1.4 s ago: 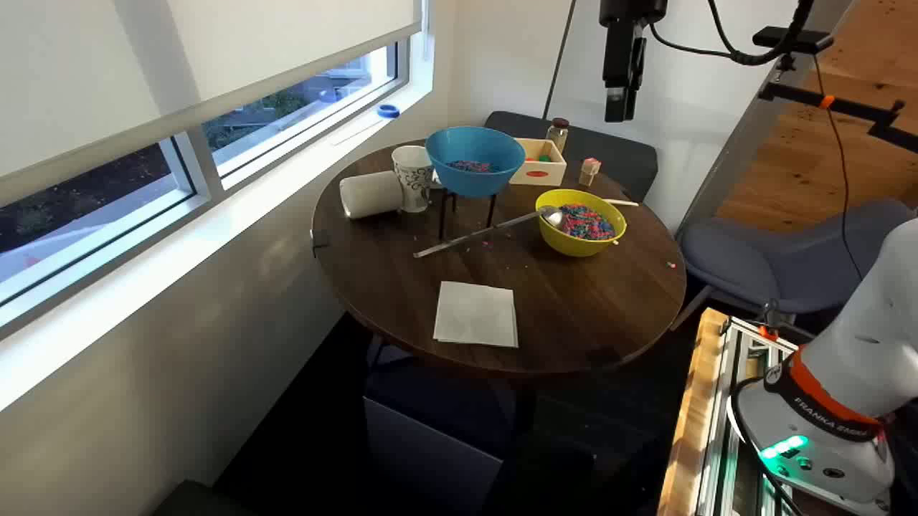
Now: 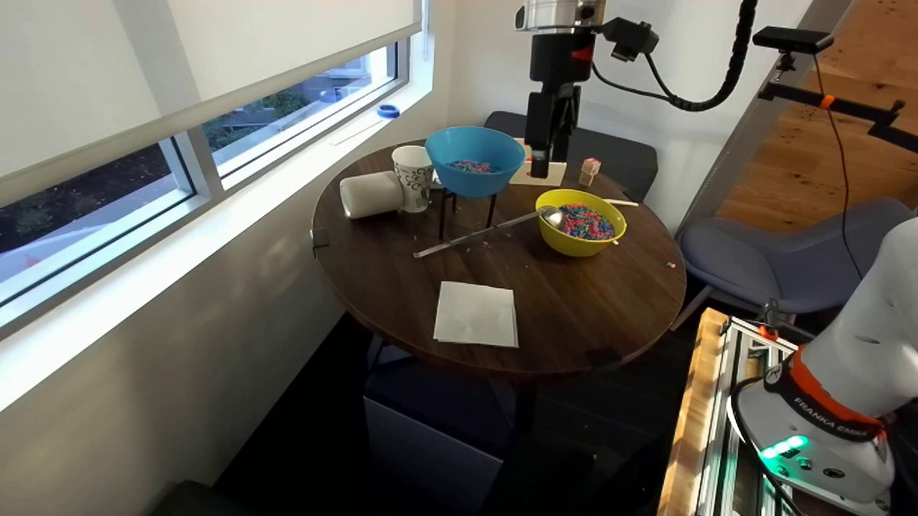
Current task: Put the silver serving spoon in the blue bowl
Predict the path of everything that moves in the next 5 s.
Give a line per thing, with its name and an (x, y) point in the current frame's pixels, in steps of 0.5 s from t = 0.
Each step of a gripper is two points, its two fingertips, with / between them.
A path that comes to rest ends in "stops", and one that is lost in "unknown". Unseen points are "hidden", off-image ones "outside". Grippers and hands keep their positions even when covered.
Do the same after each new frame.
gripper: (559, 162)/(541, 177) (555, 178)/(532, 200) (546, 197)/(521, 219) (525, 217)/(500, 236) (519, 238)/(495, 256) (521, 253)/(497, 270) (520, 258)/(503, 269) (529, 255)/(510, 268) (525, 254)/(508, 265) (516, 261)/(500, 272) (514, 267)/(502, 274)

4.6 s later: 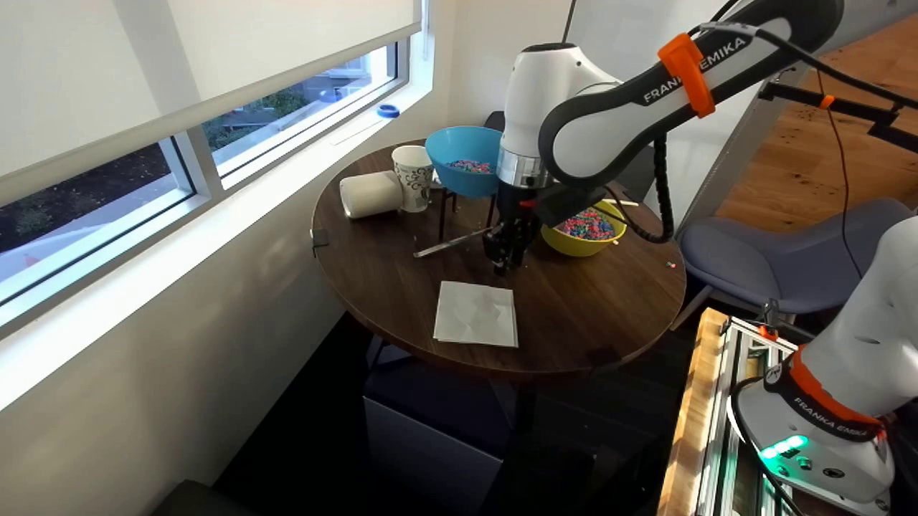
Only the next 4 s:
gripper: (516, 264)/(500, 274) (513, 267)/(505, 272) (510, 268)/(509, 268) (517, 236)/(516, 236) (541, 183)/(540, 184) (542, 125)/(541, 126) (507, 119)/(506, 120) (499, 106)/(486, 117) (587, 99)/(572, 115)

